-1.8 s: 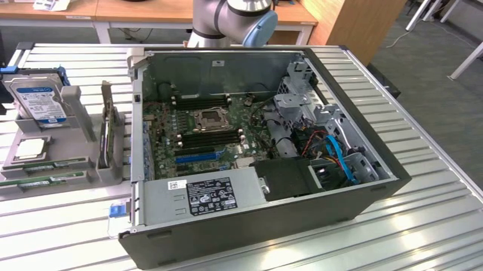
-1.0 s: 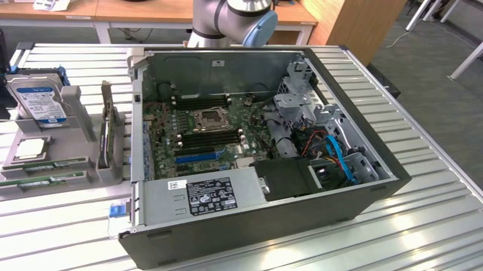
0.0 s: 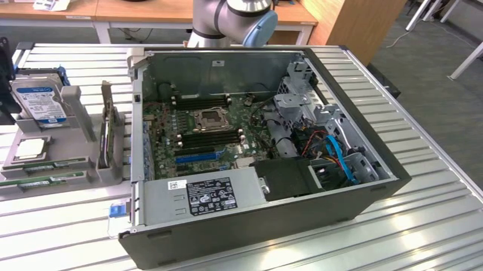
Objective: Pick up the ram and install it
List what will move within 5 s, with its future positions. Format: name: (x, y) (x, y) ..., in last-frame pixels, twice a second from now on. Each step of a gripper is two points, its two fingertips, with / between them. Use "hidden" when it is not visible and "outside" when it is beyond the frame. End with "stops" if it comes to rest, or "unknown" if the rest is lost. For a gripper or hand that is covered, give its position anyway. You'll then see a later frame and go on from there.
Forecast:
black robot gripper: (14, 123)/(10, 119) (16, 126)/(11, 121) (18, 128)/(13, 123) (19, 130)/(15, 125) (21, 133)/(17, 128) (23, 135)/(19, 130) (24, 137)/(21, 132) (26, 139)/(22, 134) (28, 141)/(24, 136) (30, 143)/(26, 138) (32, 146)/(28, 140)

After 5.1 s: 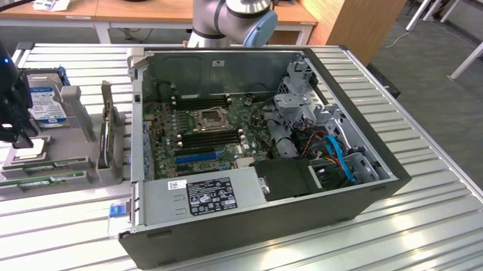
black robot gripper: (32, 147)/(29, 141) (34, 149)/(31, 143) (35, 151)/(32, 145) (37, 152)/(33, 146) (38, 154)/(35, 148) (40, 157)/(36, 151) (41, 158)/(38, 152) (42, 160)/(39, 154) (44, 161)/(41, 155) stops

